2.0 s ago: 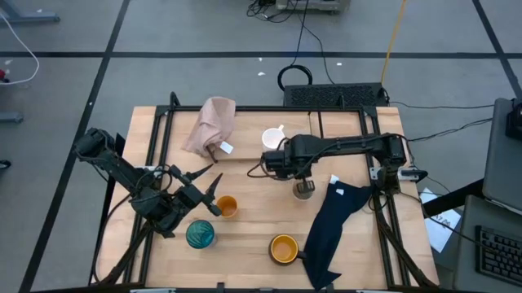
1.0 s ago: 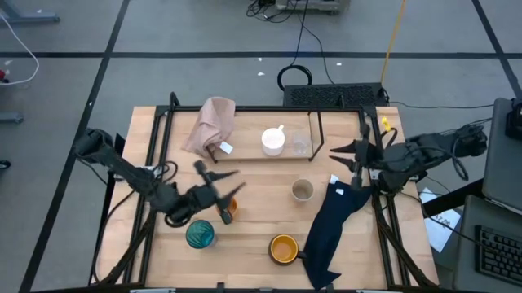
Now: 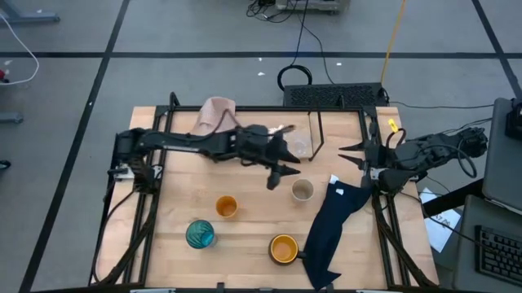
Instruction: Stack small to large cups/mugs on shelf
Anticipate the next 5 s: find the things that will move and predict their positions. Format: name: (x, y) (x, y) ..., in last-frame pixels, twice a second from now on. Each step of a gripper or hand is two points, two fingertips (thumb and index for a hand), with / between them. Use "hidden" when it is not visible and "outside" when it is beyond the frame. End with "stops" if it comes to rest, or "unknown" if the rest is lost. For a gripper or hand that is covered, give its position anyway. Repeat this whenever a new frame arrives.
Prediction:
beige cup: (303, 190) (303, 190) (303, 190) (303, 190) (301, 190) (299, 190) (297, 193) (291, 198) (276, 181) (245, 144) (242, 129)
robot's left gripper: (300, 163)/(300, 173) (296, 177)/(296, 186) (295, 178)/(295, 187) (296, 175)/(297, 184) (296, 178)/(297, 186) (296, 177)/(297, 186) (295, 180)/(295, 186) (293, 187)/(292, 187) (278, 169)/(278, 169) (244, 131)/(245, 131) (241, 119)/(241, 119)

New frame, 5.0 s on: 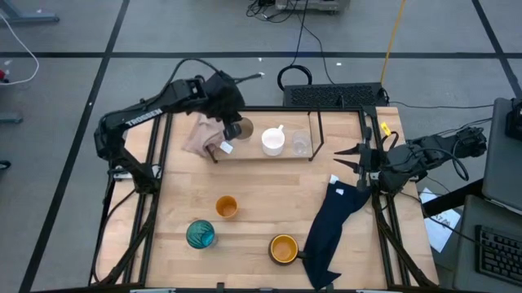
beige cup: (242, 129) (242, 139) (243, 141) stops
robot's left gripper: (241, 119)/(241, 119) (239, 129)/(239, 129) (242, 130)/(242, 131) (242, 130)/(242, 131) (242, 129)/(242, 130) (241, 128)/(242, 130) (244, 127)/(246, 133) (234, 136)/(232, 145) (234, 173)/(233, 184) (206, 157)/(206, 168) (201, 165)/(200, 174)

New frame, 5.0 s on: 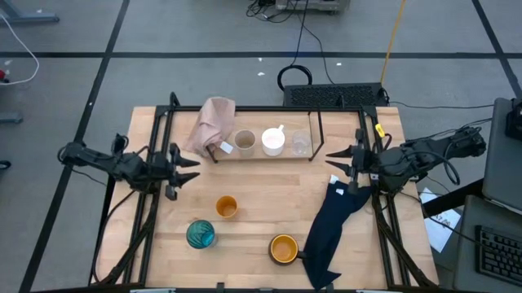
robot's left gripper: (201, 165)/(200, 174) (201, 170)/(200, 179) (201, 172)/(200, 181) (203, 176)/(201, 185) (203, 176)/(201, 185) (203, 175)/(201, 185) (203, 172)/(201, 182) (220, 177)/(219, 187) (228, 187)/(228, 197) (225, 190)/(226, 199) (226, 194)/(226, 202)
robot's right gripper: (325, 161)/(326, 156) (300, 158)/(301, 154) (255, 167)/(254, 161) (233, 183)/(232, 170) (229, 201)/(226, 190) (234, 182)/(232, 170) (299, 177)/(298, 164) (318, 174)/(317, 162) stops

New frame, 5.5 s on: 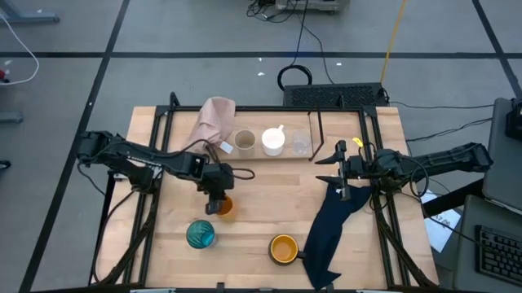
orange cup: (225, 207) (231, 199) (246, 166) (263, 136) (270, 140) (267, 156) stops
robot's left gripper: (226, 198)/(226, 199) (235, 191)/(235, 191) (246, 151)/(246, 151) (268, 112)/(268, 112) (271, 128)/(271, 128) (270, 143)/(270, 144) (268, 145)/(267, 145) (268, 145)/(268, 145) (268, 145)/(268, 146) (269, 142)/(267, 147) (268, 130)/(265, 142)
robot's right gripper: (316, 176)/(315, 163) (316, 176)/(315, 163) (316, 176)/(315, 163) (316, 176)/(315, 164) (316, 160)/(318, 148) (291, 165)/(294, 145) (274, 171)/(274, 150) (265, 174)/(264, 154) stops

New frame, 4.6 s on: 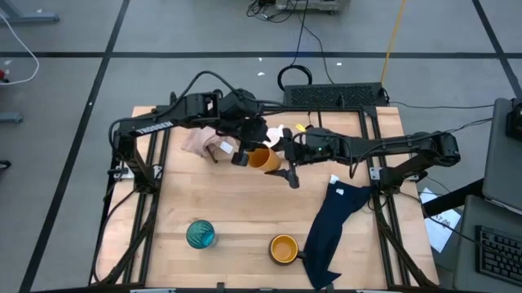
orange cup: (264, 160) (264, 157) (272, 130) (287, 99) (296, 80) (294, 77) (293, 82) (293, 90) (292, 93) stops
robot's left gripper: (269, 140)/(267, 146) (266, 125)/(263, 139) (244, 123)/(244, 137) (238, 140)/(238, 153) (246, 140)/(247, 152) (249, 121)/(251, 133) (249, 101)/(251, 113) (255, 99)/(256, 112) (270, 91)/(269, 103) (281, 90)/(278, 102) (284, 93)/(281, 104)
robot's right gripper: (265, 172)/(263, 155) (264, 169)/(263, 152) (265, 148)/(267, 131) (284, 115)/(286, 100) (298, 89)/(301, 76) (286, 96)/(288, 83) (290, 95)/(293, 83) (290, 103)/(293, 91) (288, 106)/(291, 95) stops

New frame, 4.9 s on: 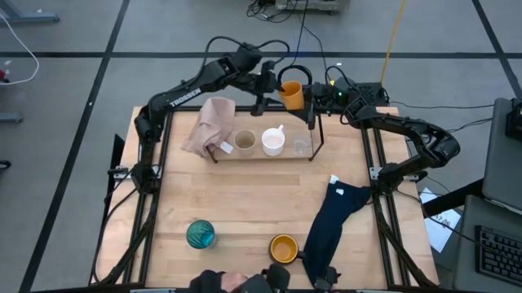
orange cup: (291, 95) (292, 95) (293, 95) (294, 93) (294, 90) (288, 86) (289, 99) (286, 105) (284, 109) (286, 115) (285, 117)
human hand: (246, 286)/(248, 278) (247, 287)/(249, 280) (248, 287)/(250, 281) (248, 286)/(250, 280) (247, 286)/(250, 280) (246, 288)/(250, 283) (250, 291)/(255, 288) (252, 290)/(258, 286) (254, 289)/(259, 284) (257, 289)/(262, 284) (258, 289)/(264, 284)
robot's left gripper: (284, 92)/(281, 104) (283, 101)/(282, 103) (284, 101)/(284, 101) (285, 100)/(285, 100) (284, 97)/(284, 97) (279, 96)/(279, 96) (282, 108)/(282, 108) (280, 113)/(280, 113) (277, 117)/(277, 117) (278, 120)/(278, 120) (278, 123)/(278, 123)
robot's right gripper: (288, 109)/(291, 97) (287, 111)/(289, 100) (288, 109)/(291, 95) (290, 109)/(294, 93) (294, 107)/(300, 90) (309, 107)/(316, 88) (324, 103)/(334, 85) (317, 110)/(325, 91) (310, 115)/(317, 97) (306, 117)/(313, 100) (305, 117)/(312, 100)

